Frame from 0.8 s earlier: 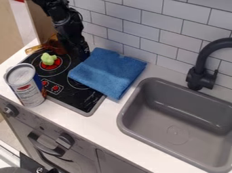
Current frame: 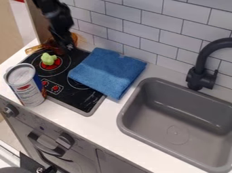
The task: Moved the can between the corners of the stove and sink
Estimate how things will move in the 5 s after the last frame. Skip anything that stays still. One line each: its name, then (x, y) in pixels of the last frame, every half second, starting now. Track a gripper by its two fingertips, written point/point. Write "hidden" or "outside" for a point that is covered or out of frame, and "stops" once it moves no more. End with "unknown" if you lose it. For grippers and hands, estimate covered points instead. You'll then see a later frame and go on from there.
tin can with blue and white label: (26, 85) (26, 85) (26, 85) (26, 85) (26, 85) (26, 85) (28, 85) (33, 86) (40, 87) (49, 89) (62, 91)
black robot gripper: (65, 54)/(73, 50) (28, 34)/(34, 31) (1, 38)/(8, 37) outside outside outside (5, 85)/(16, 68) (14, 89)/(24, 73) (21, 93)/(32, 77) (31, 96)/(42, 81) (45, 98)/(54, 83)

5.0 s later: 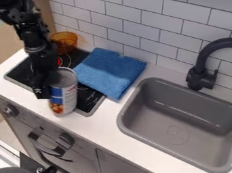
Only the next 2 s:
tin can with blue and white label: (62, 91) (77, 97) (93, 103) (95, 103) (96, 103)
black robot gripper: (45, 98)/(54, 83) (58, 104)/(67, 88) (72, 110)/(79, 94) (67, 103)/(76, 88) (45, 77)/(57, 65)

